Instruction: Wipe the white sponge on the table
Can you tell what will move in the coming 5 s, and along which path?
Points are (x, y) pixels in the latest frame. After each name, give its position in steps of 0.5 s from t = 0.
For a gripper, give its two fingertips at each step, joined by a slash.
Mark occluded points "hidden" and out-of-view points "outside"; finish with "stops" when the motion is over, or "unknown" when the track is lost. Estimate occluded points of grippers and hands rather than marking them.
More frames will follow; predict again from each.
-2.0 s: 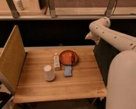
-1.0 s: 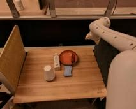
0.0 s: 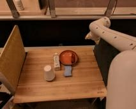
robot's right gripper: (86, 39)/(96, 44) (84, 40)/(95, 41) (90, 44)/(102, 44) (91, 51)/(104, 51) (86, 57)/(98, 56) (85, 58)/(97, 57) (76, 67)/(88, 65) (75, 71)/(87, 69) (71, 73)/(83, 69) (65, 77)/(75, 71) (62, 72)/(72, 68)

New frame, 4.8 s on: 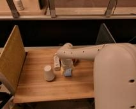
light blue sponge: (68, 71) (68, 71) (69, 71) (69, 72) (71, 72) (72, 69) (73, 70) (74, 75) (70, 80) (64, 78) (62, 74)
robot's right gripper: (63, 75)/(73, 70) (63, 70)/(73, 67) (65, 70)/(75, 67) (68, 72)/(73, 70) (71, 72)/(73, 71) (74, 68)/(76, 67) (71, 69)/(73, 68) (71, 75)/(73, 74) (68, 79)/(69, 78) (61, 78)/(63, 77) (61, 72)/(63, 71)

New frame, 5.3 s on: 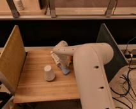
light blue sponge: (64, 69) (76, 68) (79, 74) (76, 79) (69, 80) (64, 75) (69, 69) (75, 68) (77, 73) (75, 77) (66, 80)
robot's right gripper: (65, 67)/(66, 67) (77, 66)/(79, 65) (81, 69)/(82, 68) (76, 76)/(78, 75) (68, 77)/(70, 76) (63, 73)/(64, 71) (67, 64)/(69, 63) (79, 63)/(80, 62) (81, 68)/(82, 67) (76, 75)/(78, 74) (67, 78)/(69, 77)

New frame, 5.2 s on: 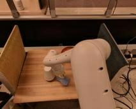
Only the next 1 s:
light blue sponge: (63, 80) (62, 75) (66, 70)
robot's right gripper: (63, 78)/(64, 76) (62, 72)/(63, 71) (68, 69)/(70, 68)

